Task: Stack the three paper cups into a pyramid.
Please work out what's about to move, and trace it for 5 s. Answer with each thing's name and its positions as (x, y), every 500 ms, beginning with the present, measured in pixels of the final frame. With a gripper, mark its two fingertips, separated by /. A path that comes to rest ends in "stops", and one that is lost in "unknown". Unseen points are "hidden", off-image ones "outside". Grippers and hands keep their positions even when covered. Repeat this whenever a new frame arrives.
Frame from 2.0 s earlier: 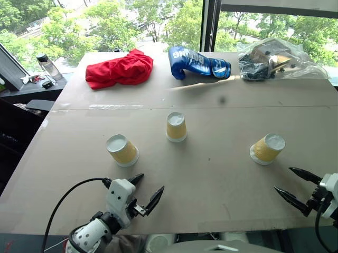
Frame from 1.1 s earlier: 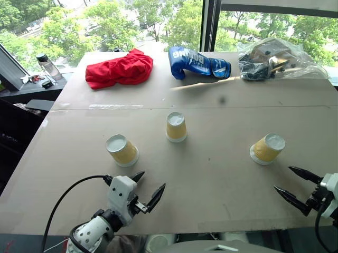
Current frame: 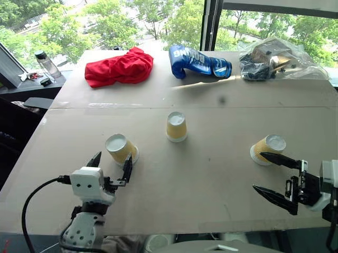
yellow paper cup: (123, 151) (123, 151) (122, 149) (123, 148) (148, 148) (189, 149) (221, 141) (227, 141) stops
left gripper: (101, 151)/(130, 152) (104, 139)/(132, 140) (108, 136)/(128, 136) (110, 135)/(129, 136) (141, 133)/(156, 138) (190, 130)/(200, 144) (225, 124)/(235, 139) (231, 119)/(243, 139) (226, 111)/(239, 136) (183, 112)/(202, 132) (160, 118)/(180, 130)
right gripper: (259, 153)/(252, 184) (260, 153)/(253, 184) (261, 151)/(253, 182) (261, 150)/(253, 181) (261, 150)/(252, 180) (262, 150)/(252, 180) (272, 148)/(259, 175) (277, 148)/(262, 172) (279, 147)/(263, 171) (277, 145)/(263, 171) (270, 143)/(258, 172)

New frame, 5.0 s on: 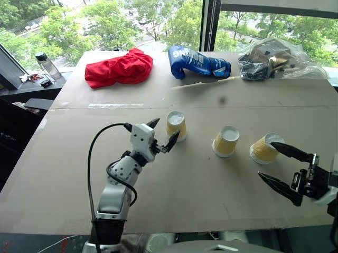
yellow paper cup: (176, 127) (176, 127) (177, 127) (179, 127) (201, 135) (205, 139) (204, 140) (203, 140) (203, 140) (200, 140) (200, 140)
left gripper: (160, 118)/(180, 130) (169, 112)/(187, 124) (174, 111)/(191, 124) (176, 112)/(187, 122) (200, 120)/(211, 133) (205, 123)/(215, 137) (203, 121)/(216, 141) (195, 105)/(210, 129) (203, 128)/(210, 158) (203, 126)/(210, 158) (202, 129)/(209, 160)
right gripper: (270, 143)/(258, 172) (274, 149)/(261, 177) (273, 145)/(259, 173) (272, 145)/(258, 172) (277, 148)/(263, 175) (278, 147)/(262, 173) (278, 149)/(263, 175) (288, 144)/(270, 168) (288, 138)/(267, 149) (277, 135)/(258, 147) (276, 134)/(258, 141)

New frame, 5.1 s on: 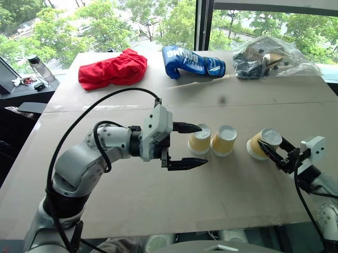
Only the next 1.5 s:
yellow paper cup: (264, 144) (243, 118) (220, 123) (220, 124)
left gripper: (202, 130)/(209, 160) (185, 127)/(194, 155) (174, 127)/(185, 153) (175, 127)/(186, 153)
right gripper: (275, 134)/(258, 140) (254, 105)/(237, 115) (228, 107)/(213, 122) (224, 103)/(211, 124)

